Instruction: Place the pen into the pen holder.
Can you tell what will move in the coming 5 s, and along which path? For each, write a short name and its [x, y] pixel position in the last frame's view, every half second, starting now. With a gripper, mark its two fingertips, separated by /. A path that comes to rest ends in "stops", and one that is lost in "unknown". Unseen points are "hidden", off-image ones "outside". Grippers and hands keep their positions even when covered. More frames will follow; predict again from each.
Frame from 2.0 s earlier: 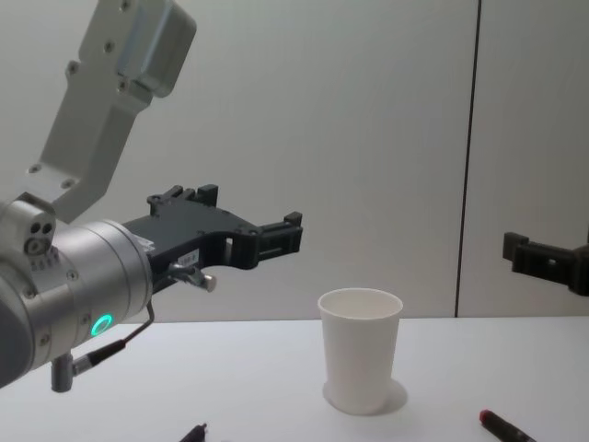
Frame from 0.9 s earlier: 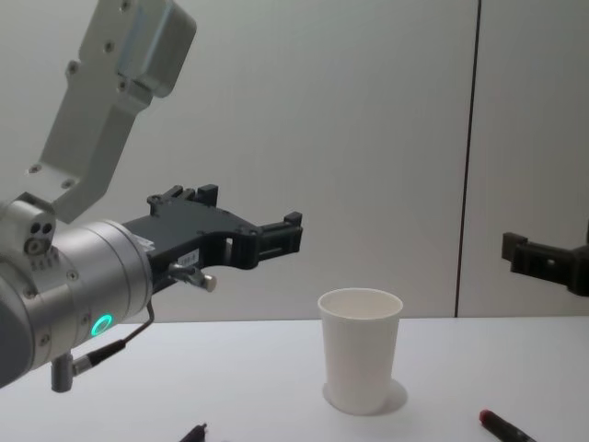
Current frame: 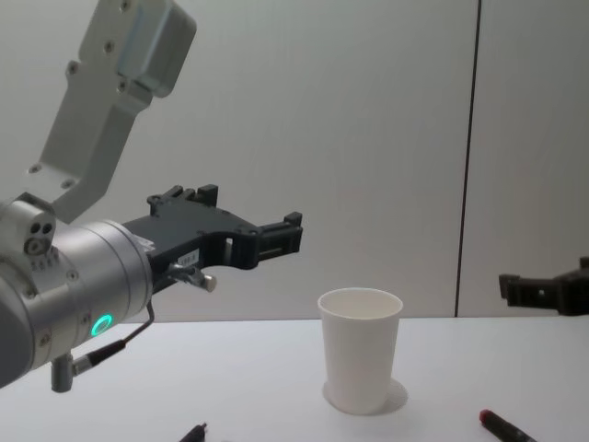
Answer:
black marker with red ends: [521, 440] [521, 440] [521, 440] [521, 440] [521, 440] [521, 440] [521, 440] [520, 440] [516, 435] [512, 402] [506, 348]
right gripper: [505, 285]/[585, 267] [502, 325]/[575, 304] [492, 357]/[543, 340] [484, 375]/[526, 355] [477, 395]/[514, 373] [472, 411]/[506, 389] [477, 420]/[502, 402] [487, 425]/[498, 414] [482, 414]/[490, 406] [470, 365]/[478, 359] [463, 302]/[472, 296]

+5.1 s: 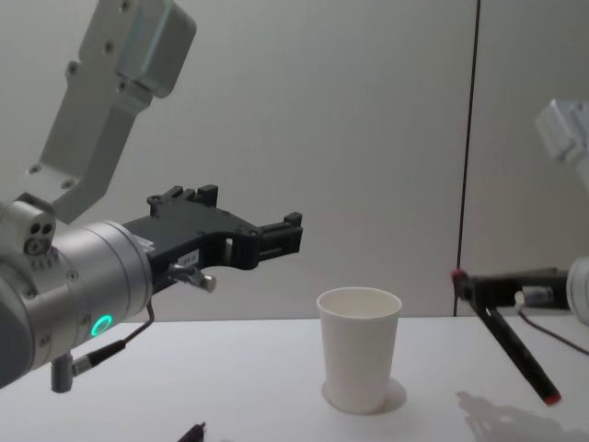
black marker with red ends: [505, 337] [475, 262] [430, 217] [399, 219] [375, 227] [366, 233] [364, 240] [342, 323] [348, 328] stops
right gripper: [461, 289]/[470, 284] [439, 212]/[450, 207] [403, 166]/[415, 161] [375, 167]/[386, 162] [354, 175]/[366, 170] [344, 181]/[357, 176] [341, 187]/[355, 182] [329, 194]/[369, 187] [324, 193]/[384, 182] [341, 191]/[406, 180] [382, 199]/[446, 188]

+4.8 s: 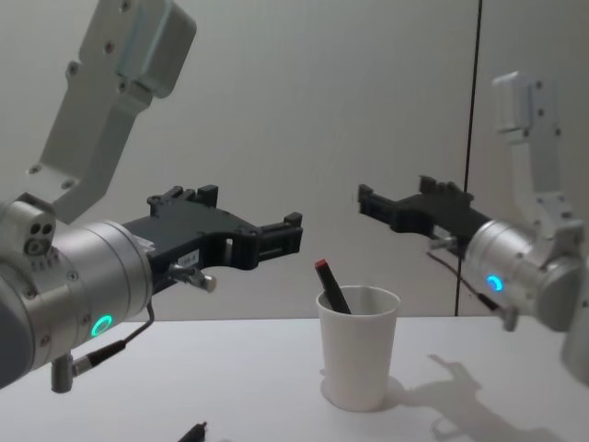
left gripper: [210, 192]/[294, 220] [210, 192]/[294, 220] [210, 192]/[294, 220] [210, 192]/[294, 220] [210, 192]/[294, 220] [209, 200]/[293, 228] [192, 230]/[277, 258] [172, 282]/[257, 308] [156, 340]/[241, 365] [142, 391]/[226, 413] [132, 409]/[217, 424]
right gripper: [364, 193]/[426, 184] [410, 207]/[475, 195] [448, 228]/[516, 214] [477, 254]/[545, 236] [494, 271]/[564, 249] [504, 279]/[574, 255] stops

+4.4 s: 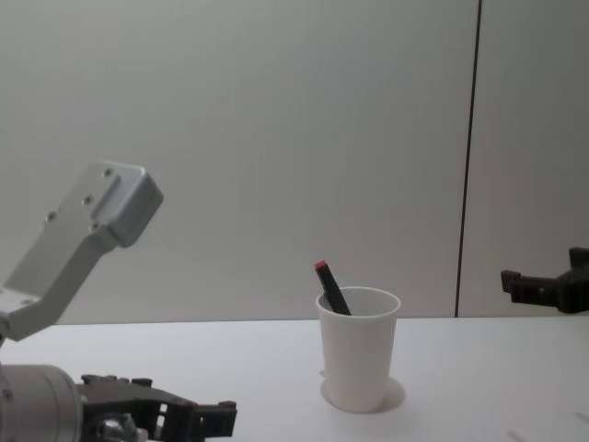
black and clear click pen: hidden hidden hidden [189, 440] [189, 440] [189, 440] [189, 440] [190, 440] [198, 440] [196, 424] [188, 395]
left gripper: [144, 387]/[228, 411] [134, 406]/[219, 422] [124, 424]/[210, 433] [116, 440]/[201, 440] [111, 440]/[195, 440] [107, 440]/[190, 440] [119, 440]/[181, 440] [139, 440]/[170, 440] [153, 440]/[167, 440] [157, 426]/[165, 427] [154, 398]/[164, 403]

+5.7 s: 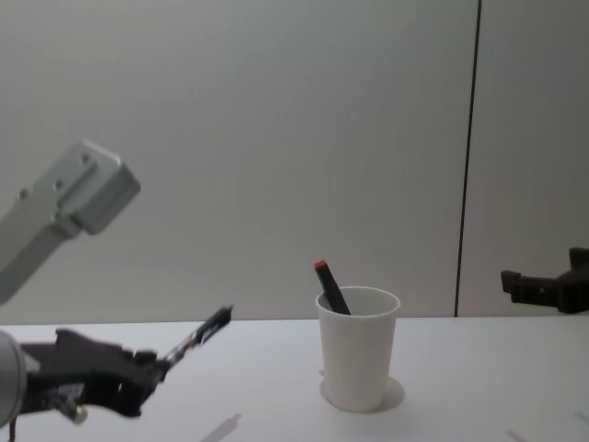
black and clear click pen: [176, 355] [227, 289] [281, 240] [343, 235] [387, 241] [399, 244] [406, 246] stops
left gripper: [151, 360]/[163, 369] [197, 296]/[211, 306] [248, 248]/[263, 258] [308, 242]/[325, 252] [349, 251]/[365, 262] [361, 255]/[378, 265] [368, 257]/[385, 267] stops
right gripper: [507, 281]/[576, 257] [507, 281]/[576, 257] [507, 281]/[576, 257] [507, 281]/[576, 257] [507, 281]/[576, 257] [506, 281]/[575, 257] [507, 278]/[574, 257] [513, 276]/[571, 265] [525, 270]/[565, 272] [536, 246]/[560, 265] [528, 220]/[546, 252]

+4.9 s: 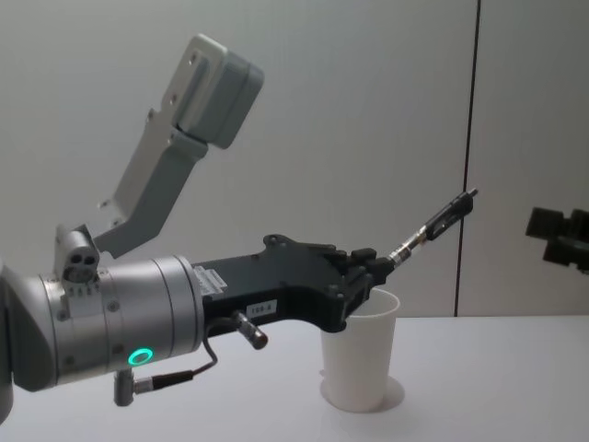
black and clear click pen: [408, 246] [408, 246] [408, 246] [408, 246] [408, 246] [408, 246] [408, 246] [408, 241] [411, 234] [416, 220] [424, 196]
left gripper: [370, 257]/[387, 267] [370, 257]/[387, 267] [370, 257]/[387, 267] [370, 257]/[387, 267] [370, 257]/[387, 267] [370, 257]/[387, 267] [370, 257]/[387, 267] [371, 255]/[387, 264] [361, 249]/[399, 274] [353, 245]/[409, 284] [348, 243]/[412, 287]
right gripper: [535, 222]/[550, 251] [503, 214]/[527, 253] [470, 207]/[498, 254] [448, 199]/[481, 253] [433, 199]/[465, 254] [420, 200]/[449, 255] [424, 200]/[444, 236] [435, 193]/[445, 212] [439, 185]/[446, 200] [440, 171]/[448, 183] [440, 148]/[451, 151]

